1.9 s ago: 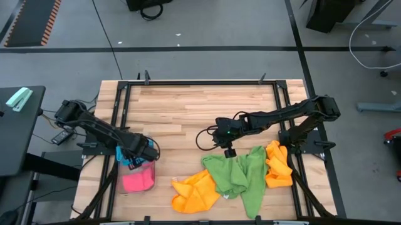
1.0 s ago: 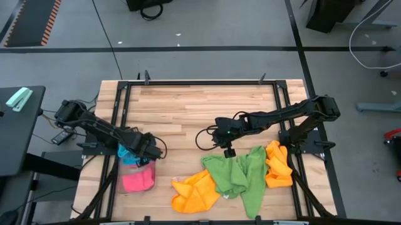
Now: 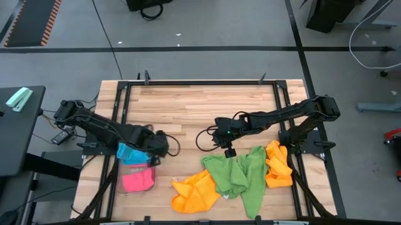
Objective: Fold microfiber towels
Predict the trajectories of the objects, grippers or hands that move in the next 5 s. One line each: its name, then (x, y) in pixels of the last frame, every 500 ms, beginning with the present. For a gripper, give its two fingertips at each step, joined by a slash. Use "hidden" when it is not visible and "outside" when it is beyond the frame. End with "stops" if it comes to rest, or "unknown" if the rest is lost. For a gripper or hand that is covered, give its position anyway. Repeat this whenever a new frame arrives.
orange microfiber towel: (195, 192) (195, 192) (195, 192) (195, 192) (195, 192) (196, 192) (196, 191) (196, 191) (196, 187) (195, 182) (195, 175)
robot's left gripper: (157, 147)/(157, 149) (197, 143)/(197, 145) (194, 142)/(194, 143) (194, 146)/(194, 148) (196, 165)/(195, 167) (192, 185)/(190, 187) (195, 185)/(191, 191) (197, 191)/(197, 191) (197, 172)/(197, 172) (198, 168)/(197, 168) (200, 159)/(200, 160)
robot's right gripper: (214, 145)/(213, 141) (217, 149)/(216, 145) (211, 150)/(210, 145) (213, 167)/(212, 162) (215, 177)/(214, 172) (216, 177)/(215, 172) (215, 177)/(214, 172) (215, 176)/(214, 171) (214, 175)/(213, 170) (211, 170)/(211, 165) (204, 174)/(203, 164)

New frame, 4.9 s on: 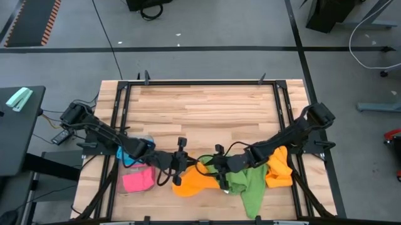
orange microfiber towel: (195, 179) (194, 160) (192, 143) (200, 138) (207, 134) (206, 133) (206, 131) (209, 135) (213, 141) (213, 139) (212, 137)
robot's left gripper: (200, 161)/(200, 162) (197, 147)/(197, 147) (192, 136)/(192, 136) (191, 125)/(191, 126) (192, 113)/(192, 113) (195, 90)/(195, 91) (194, 114)/(194, 115) (195, 146)/(193, 151) (196, 144)/(193, 151) (196, 131)/(196, 136) (188, 120)/(188, 122)
robot's right gripper: (204, 174)/(203, 165) (203, 172)/(203, 164) (201, 160)/(201, 155) (214, 146)/(214, 145) (226, 128)/(226, 127) (231, 98)/(231, 98) (229, 115)/(229, 115) (233, 147)/(232, 144) (234, 147)/(233, 141) (229, 133)/(230, 128) (228, 131)/(228, 127)

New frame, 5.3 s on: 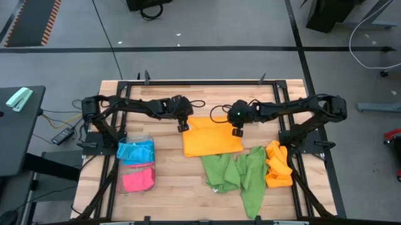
orange microfiber towel: (212, 136) (213, 135) (215, 133) (216, 131) (217, 130) (217, 129) stops
robot's left gripper: (189, 115)/(189, 115) (196, 117)/(196, 118) (198, 115)/(198, 116) (197, 117)/(197, 117) (197, 117)/(197, 117) (197, 117)/(198, 118) (198, 117)/(198, 118) (197, 118)/(197, 119) (197, 118)/(197, 119) (193, 120)/(194, 123) (190, 121)/(193, 124)
robot's right gripper: (230, 122)/(231, 118) (235, 119)/(236, 116) (238, 104)/(240, 100) (230, 109)/(231, 106) (233, 118)/(234, 114) (235, 124)/(237, 120) (235, 121)/(236, 120) (236, 117)/(236, 117) (240, 117)/(241, 117) stops

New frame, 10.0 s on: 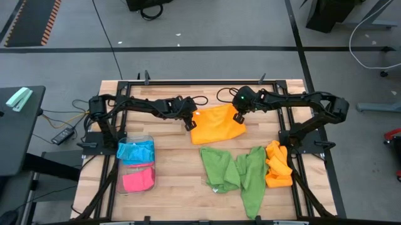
robot's left gripper: (192, 113)/(193, 114) (191, 112)/(192, 113) (190, 110)/(191, 111) (189, 110)/(191, 112) (192, 112)/(194, 118) (195, 120)/(196, 125) (193, 127)/(194, 131) (197, 126)/(198, 130) (198, 131)/(197, 136) (197, 129)/(194, 134) (197, 130)/(196, 131)
robot's right gripper: (236, 108)/(236, 108) (238, 105)/(238, 105) (238, 104)/(238, 104) (241, 105)/(243, 101) (241, 109)/(244, 105) (233, 125)/(233, 120) (235, 132)/(235, 127) (238, 111)/(238, 107) (234, 107)/(236, 104) (227, 118)/(228, 115) (218, 131)/(218, 127)

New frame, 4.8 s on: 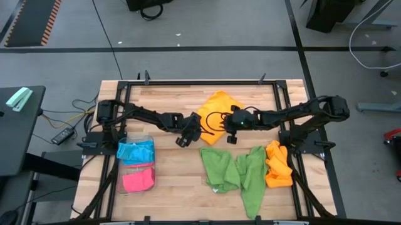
orange microfiber towel: (218, 117) (218, 117) (219, 116) (219, 116) (219, 116) (218, 116) (218, 117) (217, 117) (216, 120) (215, 124) (214, 127)
robot's left gripper: (197, 129)/(195, 133) (196, 129)/(196, 129) (200, 127)/(200, 127) (199, 127)/(199, 127) (198, 126)/(198, 126) (195, 133)/(195, 134) (198, 132)/(196, 139) (197, 131)/(196, 136) (195, 136)/(195, 137) (191, 140)/(191, 140) (199, 134)/(198, 134)
robot's right gripper: (220, 127)/(220, 123) (217, 136)/(218, 132) (214, 144)/(214, 138) (210, 146)/(209, 137) (210, 141)/(210, 138) (212, 140)/(212, 139) (214, 137)/(214, 137) (214, 138)/(214, 137) (213, 147)/(213, 146) (219, 147)/(219, 141) (224, 130)/(224, 126)

